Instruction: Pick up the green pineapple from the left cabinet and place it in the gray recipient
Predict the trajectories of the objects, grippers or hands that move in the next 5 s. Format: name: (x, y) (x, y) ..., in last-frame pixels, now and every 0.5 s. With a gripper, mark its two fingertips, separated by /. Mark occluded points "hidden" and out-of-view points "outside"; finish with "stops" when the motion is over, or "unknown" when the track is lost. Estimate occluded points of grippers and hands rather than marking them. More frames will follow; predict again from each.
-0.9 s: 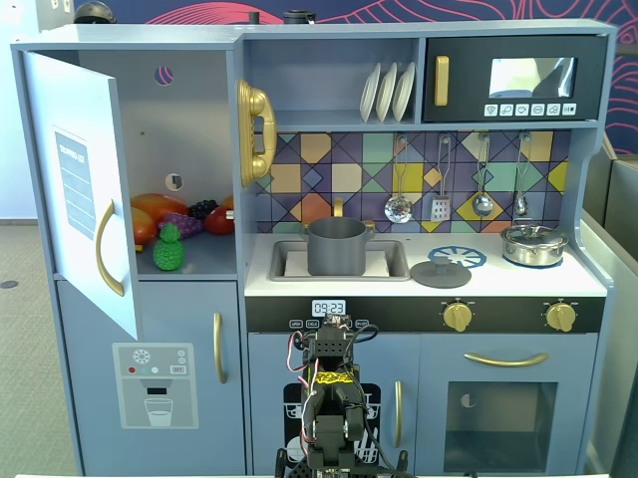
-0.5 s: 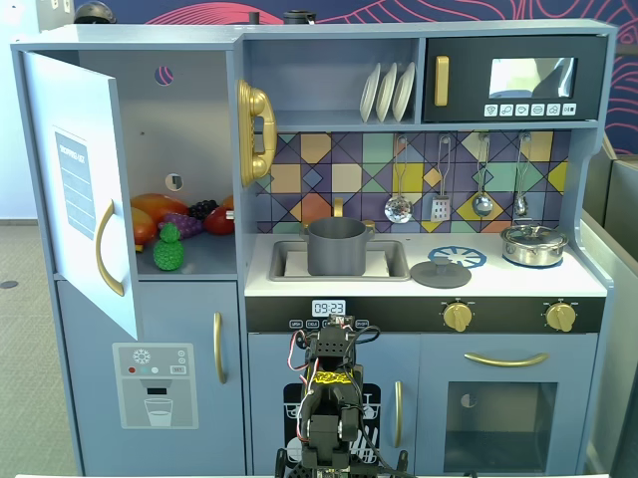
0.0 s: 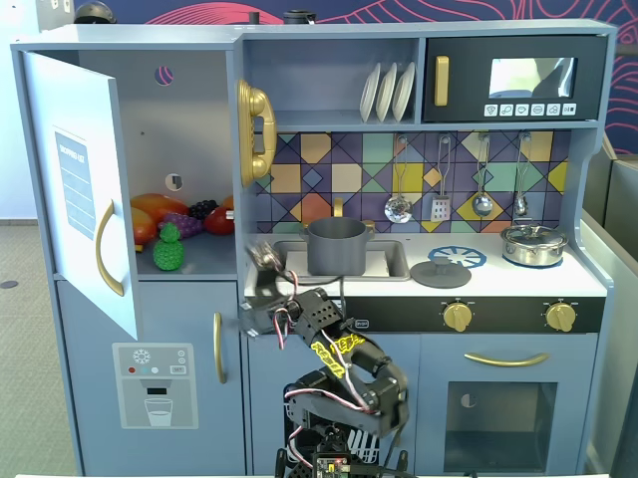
green toy pineapple: (168, 249) (168, 249) (168, 249) (168, 249) (167, 249) (162, 249) (165, 235) (190, 206) (236, 185) (291, 172) hidden
black robot gripper: (236, 318)/(242, 315) (190, 281)/(197, 279) (161, 270)/(169, 268) (148, 268)/(164, 263) (143, 255)/(181, 244) (141, 257)/(170, 247) (148, 245)/(174, 235) (173, 213)/(201, 204) (219, 189)/(248, 183) (274, 174)/(304, 173) (314, 183)/(342, 183)

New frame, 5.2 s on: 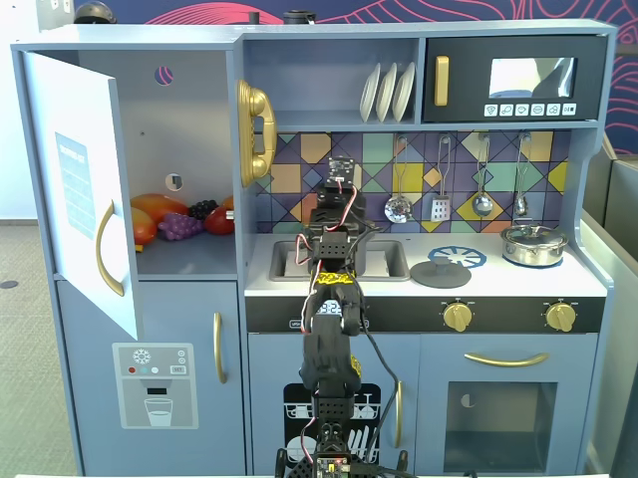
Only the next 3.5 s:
black robot gripper: (321, 200)/(348, 200) (325, 227)/(351, 227) (312, 224)/(349, 224) (304, 226)/(338, 224) (314, 288)/(335, 287) (329, 334)/(336, 334) (334, 342)/(340, 342) (334, 342)/(340, 342)

